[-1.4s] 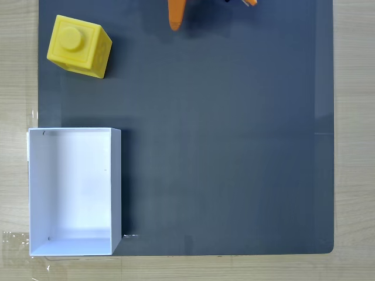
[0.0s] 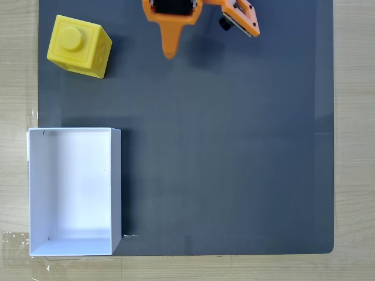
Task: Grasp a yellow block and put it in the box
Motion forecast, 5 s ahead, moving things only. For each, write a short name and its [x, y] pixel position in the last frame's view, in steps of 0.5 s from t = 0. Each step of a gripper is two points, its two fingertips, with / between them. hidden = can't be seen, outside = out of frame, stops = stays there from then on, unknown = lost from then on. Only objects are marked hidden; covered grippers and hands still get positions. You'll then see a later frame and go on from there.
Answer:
yellow block: [80, 47] [80, 47] [80, 47] [80, 47] [80, 47] [80, 47] [84, 49] [88, 50] [135, 104] [35, 185] [52, 204]
gripper: [173, 57]/[175, 56] [134, 57]/[138, 56] [96, 27]/[120, 19] [88, 22]/[135, 1] [90, 17]/outside [95, 23]/[134, 7] [92, 35]/[120, 25] [100, 46]/[122, 36] [144, 90]/[175, 79] [33, 162]/[77, 166] [63, 188]/[93, 189]

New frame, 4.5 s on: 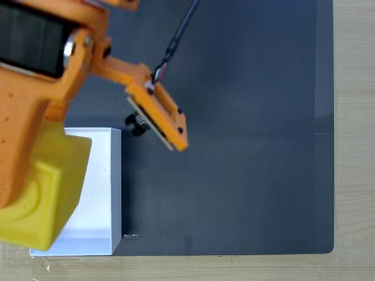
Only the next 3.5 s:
yellow block: [35, 185] [52, 204] [61, 206] [75, 209] [78, 210] stops
gripper: [33, 162]/[77, 166] [63, 188]/[93, 189] [70, 192]/[97, 192] [79, 179]/[121, 175] [76, 191]/[117, 189] [118, 72]/[121, 72] [165, 38]/[168, 38] [173, 29]/[175, 29]

